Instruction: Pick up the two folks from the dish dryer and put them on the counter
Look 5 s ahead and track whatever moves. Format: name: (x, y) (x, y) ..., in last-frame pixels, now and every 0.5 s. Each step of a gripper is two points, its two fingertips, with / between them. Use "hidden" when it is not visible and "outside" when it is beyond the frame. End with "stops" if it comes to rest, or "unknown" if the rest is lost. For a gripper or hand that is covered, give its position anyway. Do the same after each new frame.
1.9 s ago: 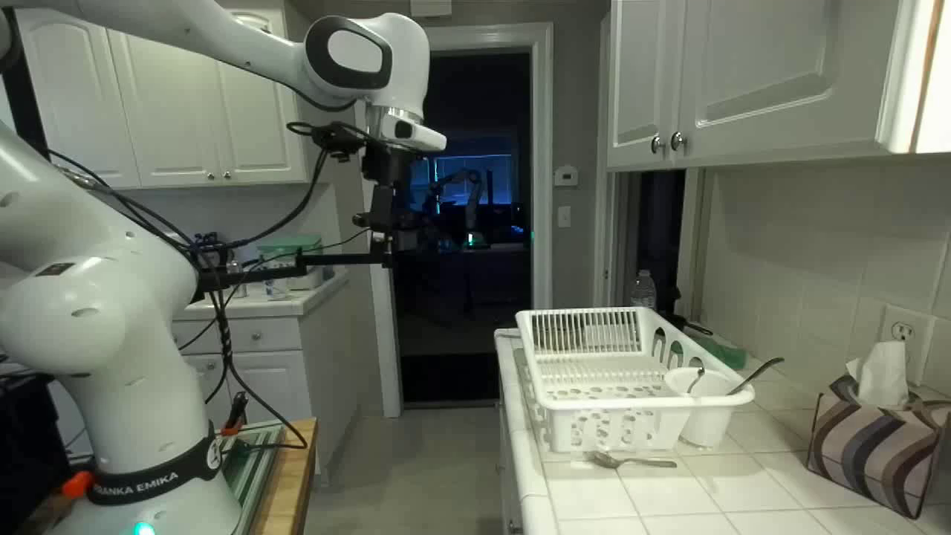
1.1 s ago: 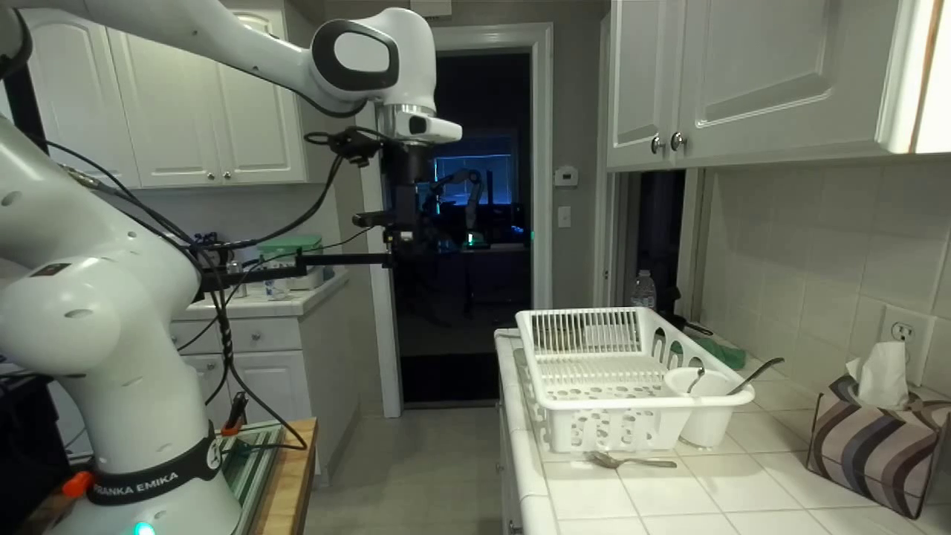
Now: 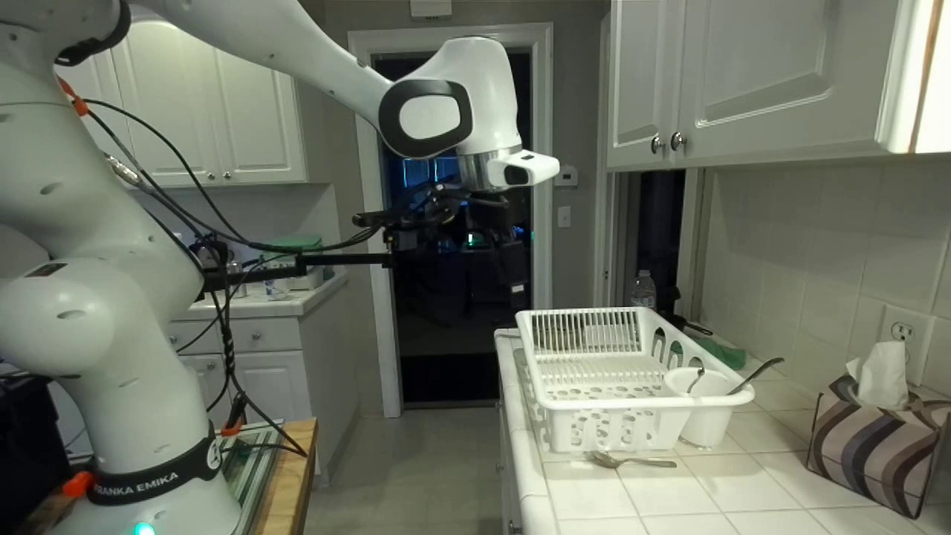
gripper: (519, 305)/(507, 284) (535, 310)/(519, 288) (540, 320)/(528, 297) (583, 338)/(566, 314) (637, 342)/(606, 319) (692, 366)/(645, 344) (698, 371)/(650, 348) (691, 383)/(643, 361) (708, 382)/(657, 361) (714, 388)/(662, 365) (711, 386)/(673, 370)

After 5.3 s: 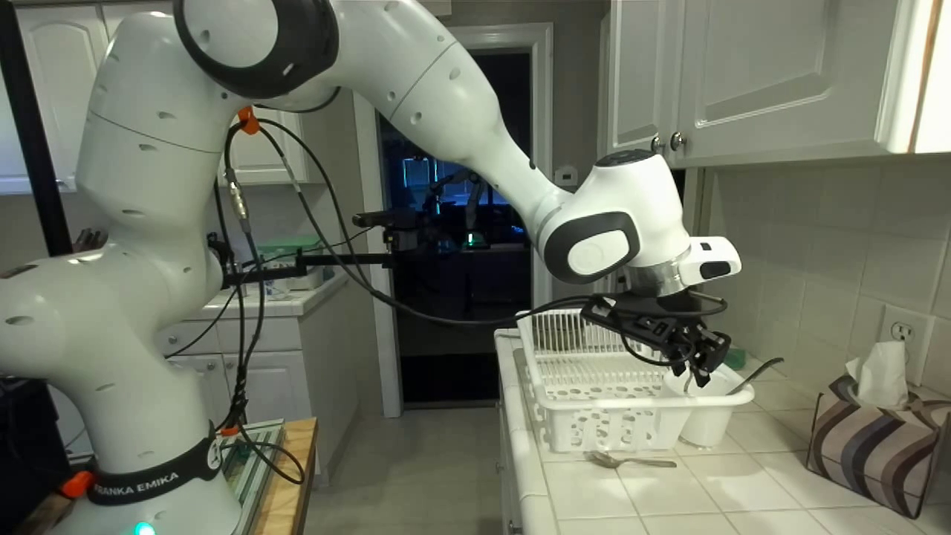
silver fork: (691, 400) (701, 400) (703, 396) (706, 391) (709, 372) (707, 358) (705, 353) (706, 356) (711, 365) (718, 383) (724, 406)
gripper: (705, 384)/(681, 374) (695, 377)/(690, 375) (696, 378)/(692, 376) (698, 368)/(694, 366) (704, 352)/(699, 350) (699, 338)/(695, 336) (704, 329)/(699, 328) (700, 334)/(695, 332) (705, 336)/(700, 334) (712, 352)/(706, 351) (715, 376)/(710, 374)

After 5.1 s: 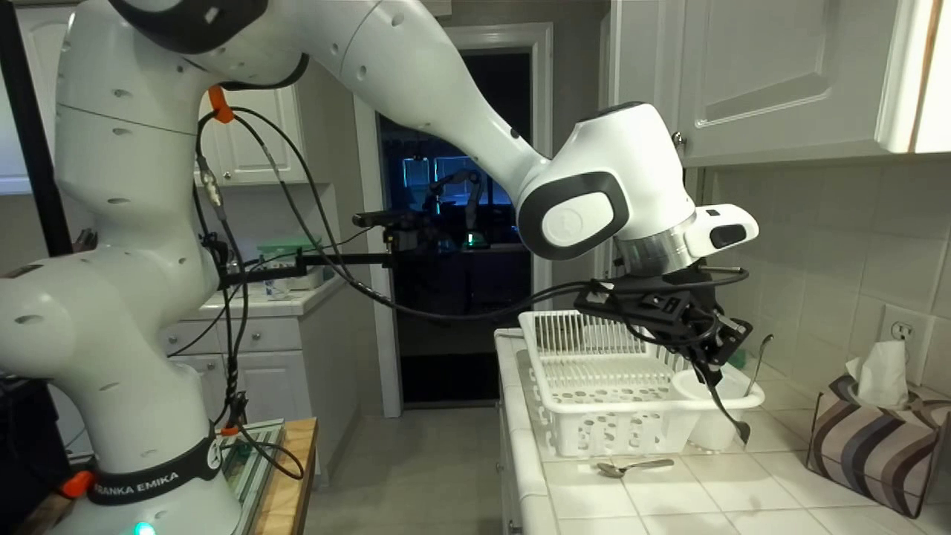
silver fork: (725, 412) (716, 423) (712, 428) (708, 444) (709, 453) (710, 460) (711, 475) (711, 491) stops
gripper: (715, 382)/(710, 381) (707, 397)/(702, 395) (701, 403)/(696, 401) (697, 415)/(692, 414) (699, 427)/(694, 425) (690, 443)/(685, 441) (678, 466)/(674, 463) (683, 457)/(678, 454) (713, 409)/(687, 400) (734, 379)/(677, 364) (741, 364)/(682, 349)

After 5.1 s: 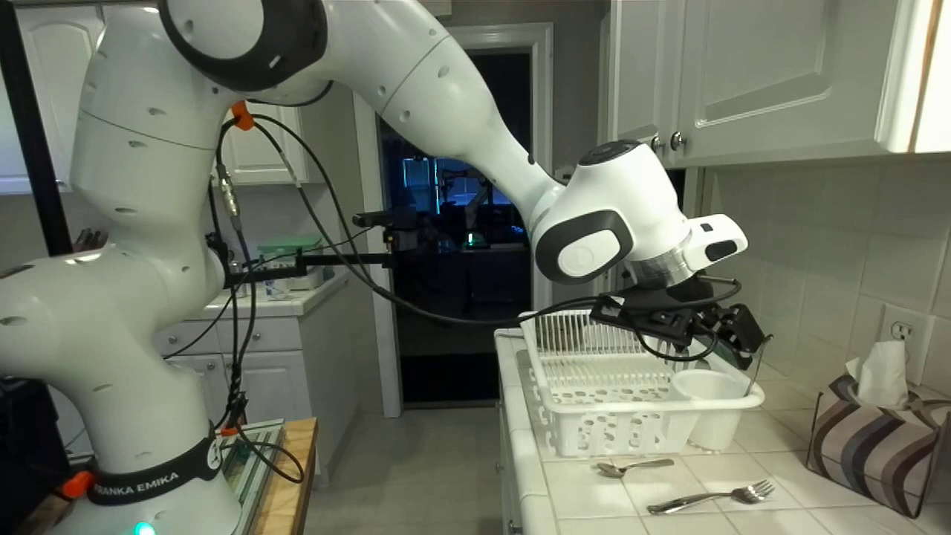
silver fork: (747, 386) (747, 386) (747, 386) (746, 386) (730, 387) (714, 388) (701, 387) stops
gripper: (744, 365)/(685, 350) (767, 373)/(706, 356) (780, 376)/(719, 357) (776, 368)/(720, 351) (761, 369)/(732, 360) (749, 365)/(749, 365) (749, 365)/(749, 365) (753, 363)/(727, 355) (742, 356)/(690, 340) (722, 354)/(670, 339) (706, 353)/(656, 340)

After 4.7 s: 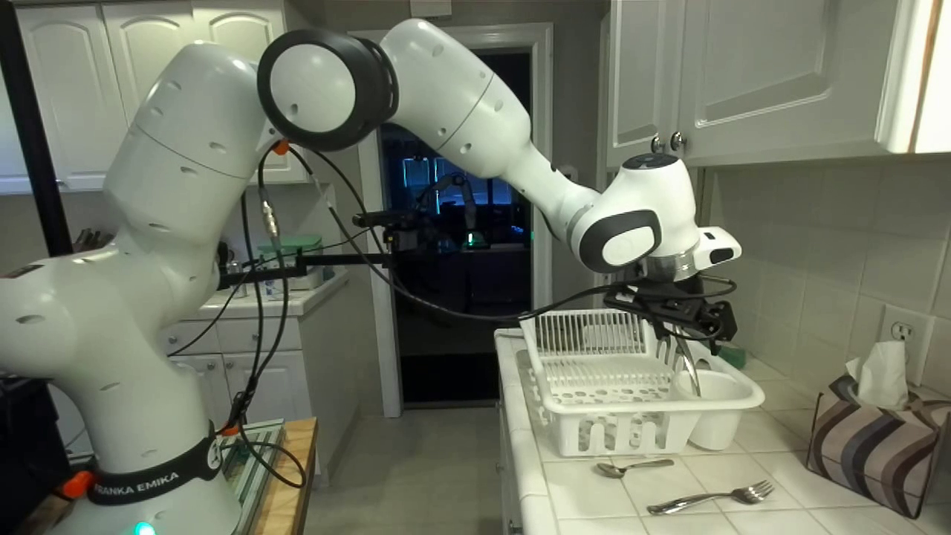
silver fork: (695, 386) (695, 386) (695, 386) (695, 386) (693, 385) (691, 383) (692, 382) (705, 368) (716, 352) (719, 340) (711, 350)
gripper: (715, 353)/(664, 339) (700, 354)/(651, 342) (692, 357)/(660, 349) (698, 357)/(667, 351) (695, 352)/(682, 350) (699, 347)/(692, 346) (706, 346)/(701, 345) (718, 333)/(712, 333) (729, 312)/(724, 311) (736, 294)/(731, 294) (742, 298)/(736, 298)

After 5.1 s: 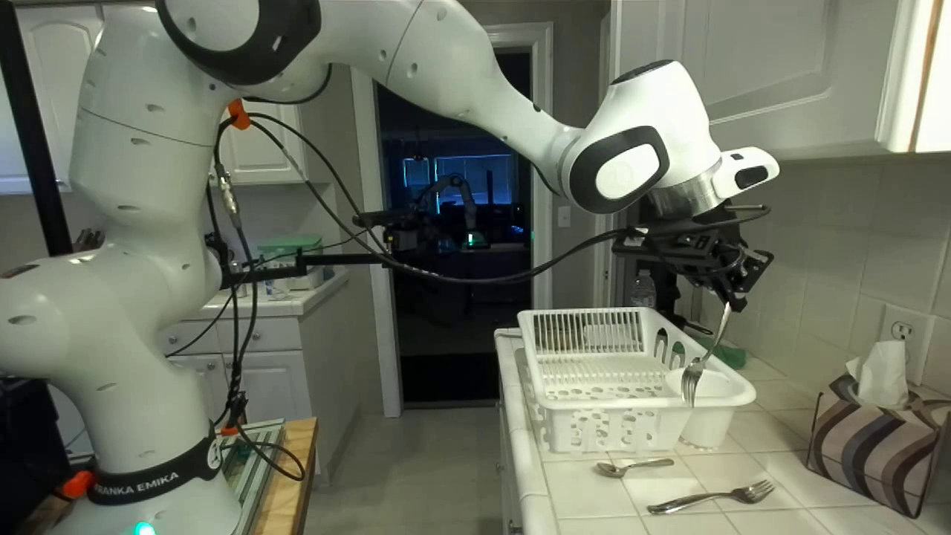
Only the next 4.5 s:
silver fork: (709, 354) (693, 394) (688, 437) (684, 471) (693, 488) (702, 504) (700, 514) (691, 526) stops
gripper: (741, 308)/(735, 307) (740, 353)/(734, 351) (747, 404)/(741, 400) (746, 443)/(741, 439) (761, 471)/(755, 466) (775, 489)/(769, 484) (781, 509)/(775, 503) outside/(760, 530) (782, 520)/(768, 505) (795, 472)/(751, 434)

